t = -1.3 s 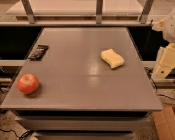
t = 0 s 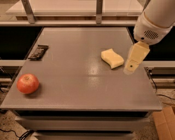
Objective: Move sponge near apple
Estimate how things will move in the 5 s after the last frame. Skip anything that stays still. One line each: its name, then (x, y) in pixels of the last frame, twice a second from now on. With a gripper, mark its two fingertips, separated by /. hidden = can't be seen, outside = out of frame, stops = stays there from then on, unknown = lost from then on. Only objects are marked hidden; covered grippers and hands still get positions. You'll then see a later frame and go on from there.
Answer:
yellow sponge: (112, 59) (112, 59) (112, 59) (112, 59) (112, 59) (112, 60) (109, 60) (99, 59) (96, 59) (87, 65) (78, 72)
robot gripper: (127, 73)/(136, 34) (116, 69)/(126, 37) (109, 67)/(120, 40) (106, 66)/(115, 44) (106, 66)/(114, 49) (107, 65)/(113, 54) (104, 65)/(109, 57) (97, 65)/(100, 57) (94, 65)/(97, 57) (87, 72)/(88, 63) (80, 79)/(79, 70)

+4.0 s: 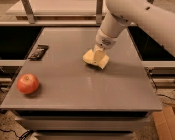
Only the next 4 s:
yellow sponge: (96, 59) (87, 65) (78, 72) (69, 78) (57, 84) (50, 85) (47, 84) (46, 82) (47, 81)
red apple: (28, 84) (28, 84) (28, 84) (28, 84) (28, 84) (23, 85) (21, 86) (21, 85) (22, 84)
robot gripper: (94, 65)/(97, 57) (87, 72)/(88, 63) (80, 79)/(79, 70) (72, 85)/(69, 75) (62, 90)/(57, 80) (55, 91)/(49, 81) (52, 89)/(46, 80) (52, 89)/(45, 76) (55, 91)/(41, 68)

